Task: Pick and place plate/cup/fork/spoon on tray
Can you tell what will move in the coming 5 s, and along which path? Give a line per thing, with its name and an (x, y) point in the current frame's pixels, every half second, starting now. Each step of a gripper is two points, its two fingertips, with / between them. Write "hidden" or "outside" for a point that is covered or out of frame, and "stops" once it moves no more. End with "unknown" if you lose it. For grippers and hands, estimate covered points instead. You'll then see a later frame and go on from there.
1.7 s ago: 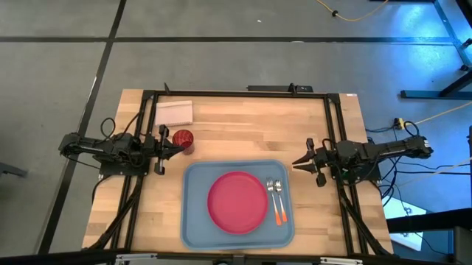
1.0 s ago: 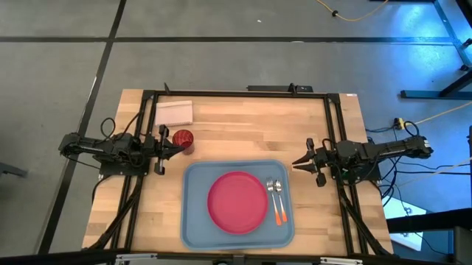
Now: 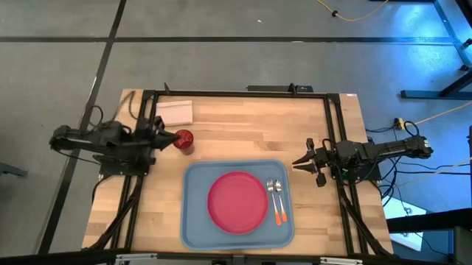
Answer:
red translucent cup: (184, 142) (184, 142) (184, 142) (184, 142) (184, 142) (184, 142) (184, 142) (184, 142) (174, 128) stops
robot's left gripper: (180, 137)/(180, 137) (200, 136)/(200, 136) (199, 141)/(199, 141) (199, 140)/(199, 142) (196, 134)/(198, 139) (191, 135)/(193, 140) (190, 142)/(192, 146) (186, 142)/(189, 147) (187, 142)/(189, 146) (181, 130)/(185, 134) (180, 120)/(184, 123)

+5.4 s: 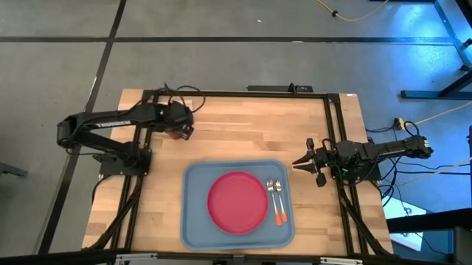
red translucent cup: (172, 127) (172, 127) (172, 127) hidden hidden (189, 175) (194, 177) (197, 179) (197, 179) (197, 179) hidden
robot's left gripper: (175, 120)/(179, 123) (177, 125)/(181, 127) (178, 127)/(182, 129) (179, 129)/(180, 130) (194, 149)/(194, 149) (198, 179)/(198, 179) (201, 184)/(202, 185) (203, 185)/(203, 186) (202, 183)/(204, 186) (206, 183)/(209, 187) (213, 187)/(213, 192)

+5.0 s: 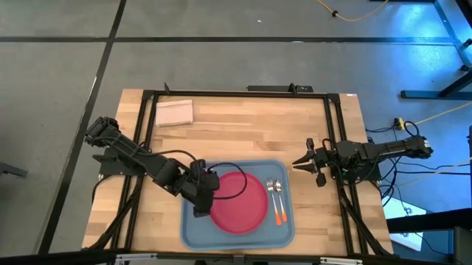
robot's left gripper: (213, 187)/(213, 192) (207, 190)/(206, 195) (187, 175)/(184, 180) (181, 167)/(179, 172) (186, 161)/(184, 166) (187, 160)/(186, 164) (189, 161)/(188, 166) (188, 162)/(186, 166) (188, 155)/(187, 160) stops

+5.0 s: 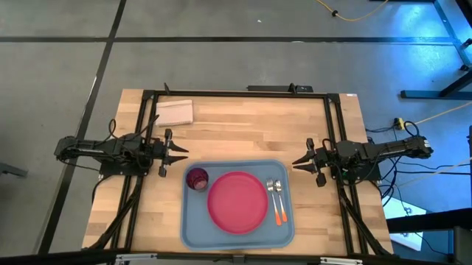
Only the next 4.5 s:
robot's right gripper: (293, 167)/(292, 164) (294, 166)/(293, 163) (297, 156)/(296, 153) stops

